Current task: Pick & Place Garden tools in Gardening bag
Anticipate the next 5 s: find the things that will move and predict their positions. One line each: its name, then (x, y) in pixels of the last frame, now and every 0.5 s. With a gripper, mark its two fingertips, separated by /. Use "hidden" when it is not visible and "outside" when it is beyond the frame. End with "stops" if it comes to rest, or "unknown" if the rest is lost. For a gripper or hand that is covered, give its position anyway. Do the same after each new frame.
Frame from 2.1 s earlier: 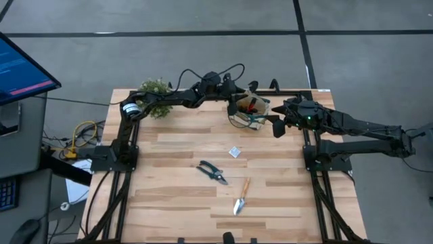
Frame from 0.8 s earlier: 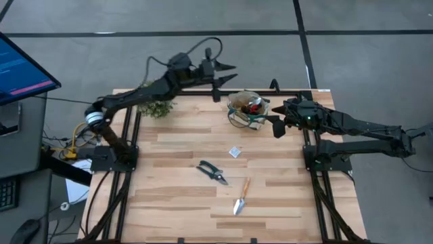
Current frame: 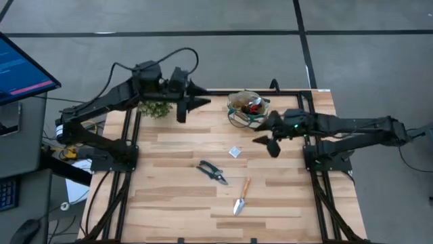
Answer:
narrow wooden-handled trowel: (242, 197) (242, 197) (242, 197) (242, 197) (242, 197) (241, 196) (237, 194) (229, 189) (217, 179) (216, 170) (229, 171)
left gripper: (211, 101)/(209, 92) (195, 127)/(195, 122) (179, 153)/(180, 151) (178, 154)/(178, 152) (178, 152)/(179, 150) stops
right gripper: (252, 140)/(254, 130) (247, 161)/(245, 150) (242, 182)/(236, 170) (247, 193)/(236, 184) (247, 195)/(237, 187) (245, 195)/(239, 190) (241, 194)/(239, 191) (231, 190)/(229, 186) (220, 181)/(219, 176) (220, 174)/(219, 168) (231, 181)/(230, 171)

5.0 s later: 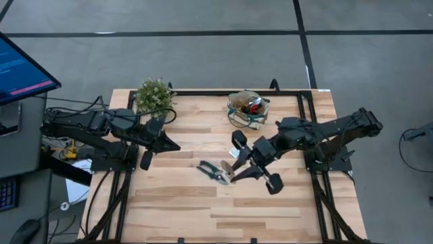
narrow wooden-handled trowel: (229, 171) (248, 185) (260, 171) (244, 140) (227, 112) (221, 97) (226, 78) (237, 57) (259, 77) (349, 125) (401, 171)
left gripper: (180, 150)/(181, 148) (181, 149)/(181, 147) (181, 148)/(182, 146) (183, 139)/(183, 137) (185, 131)/(185, 129) (190, 120)/(189, 118) (193, 115)/(192, 113) (196, 116)/(196, 114) stops
right gripper: (231, 181)/(230, 171) (248, 196)/(244, 188) (253, 182)/(248, 174) (235, 147)/(236, 140) (221, 115)/(225, 109) (223, 98)/(225, 92) (231, 80)/(233, 74) (239, 60)/(241, 53) (254, 75)/(257, 66) (341, 127)/(345, 119) (395, 176)/(399, 169)

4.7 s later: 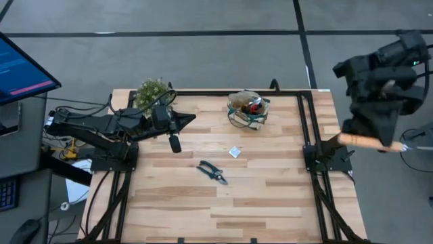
narrow wooden-handled trowel: (391, 146) (408, 187) (325, 206) (224, 114) (234, 77) (239, 94) hidden hidden hidden hidden hidden
left gripper: (196, 117)/(196, 115) (196, 117)/(196, 115) (196, 117)/(196, 115) (196, 117)/(196, 115) (196, 115)/(195, 113) (194, 113)/(194, 110) (192, 112)/(192, 110) (191, 111)/(191, 109) (189, 110)/(189, 108) (189, 108)/(189, 106) (194, 117)/(193, 112)
right gripper: (383, 150)/(388, 143) (403, 192)/(407, 187) (313, 207)/(317, 201) (226, 119)/(228, 113) (235, 82)/(237, 78) (239, 98)/(242, 94) (242, 101)/(244, 98) (244, 105)/(246, 101) (246, 108)/(248, 103) (246, 108)/(249, 100) (247, 110)/(250, 97)

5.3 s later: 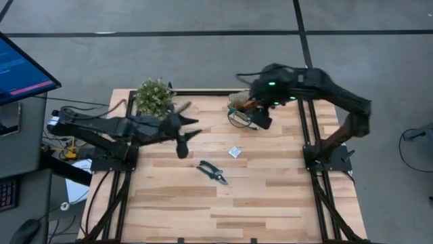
green-handled pruning shears: (212, 173) (212, 173) (212, 173) (212, 173) (212, 171) (211, 169) (215, 161) (218, 147) (205, 129) (181, 126) (177, 123)
left gripper: (202, 130)/(200, 121) (210, 165)/(211, 155) (205, 169)/(210, 159) (201, 170)/(208, 161) (201, 166)/(205, 161) (201, 164)/(204, 160) (205, 156)/(207, 153) (209, 144)/(210, 141) (200, 130)/(200, 127) (184, 124)/(183, 121) (181, 118)/(179, 115)
right gripper: (248, 112)/(250, 95) (258, 122)/(258, 109) (261, 141)/(259, 129) (264, 153)/(260, 142) (264, 153)/(260, 142) (263, 153)/(260, 141) (262, 152)/(258, 141) (260, 151)/(256, 139) (259, 149)/(255, 137) (256, 141)/(252, 128) (254, 135)/(250, 121)

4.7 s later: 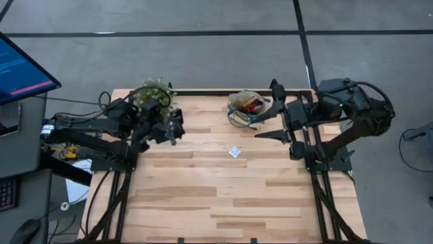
green-handled pruning shears: (172, 129) (180, 118) (188, 107) (195, 96) (196, 81) (194, 65) (192, 55) (200, 59) (203, 59) (208, 61) (211, 62)
left gripper: (178, 123)/(176, 121) (183, 114)/(181, 111) (188, 104)/(186, 101) (190, 95)/(188, 92) (184, 87)/(181, 84) (184, 70)/(181, 67) (185, 60)/(182, 57) (194, 62)/(191, 60) (198, 62)/(195, 60) (203, 64)/(200, 61) (206, 65)/(203, 62)
right gripper: (254, 136)/(250, 123) (254, 134)/(249, 120) (253, 132)/(249, 118) (251, 127)/(249, 113) (244, 109)/(245, 95) (227, 89)/(231, 76) (212, 73)/(219, 58) (211, 70)/(217, 52) (211, 73)/(216, 55) (205, 79)/(211, 61) (202, 80)/(209, 65)

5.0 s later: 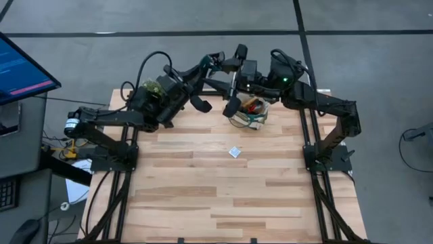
green-handled pruning shears: (211, 62) (212, 62) (216, 60) (238, 62) (260, 64) (269, 70) (260, 82) (250, 95) (247, 104) (247, 106) hidden
left gripper: (206, 65)/(203, 62) (206, 66)/(203, 63) (212, 73)/(204, 64) (209, 84)/(204, 78) (207, 95)/(204, 91) (202, 104)/(199, 101) (196, 108)/(188, 104) (190, 113)/(177, 107) (187, 115)/(173, 108) stops
right gripper: (202, 80)/(209, 65) (205, 71)/(208, 66) (207, 69)/(210, 64) (231, 70)/(234, 65) (255, 71)/(258, 66) (266, 76)/(269, 72) (257, 87)/(260, 83) (248, 98)/(251, 94) (246, 107)/(248, 103) (246, 110)/(249, 103) (245, 111)/(248, 101)

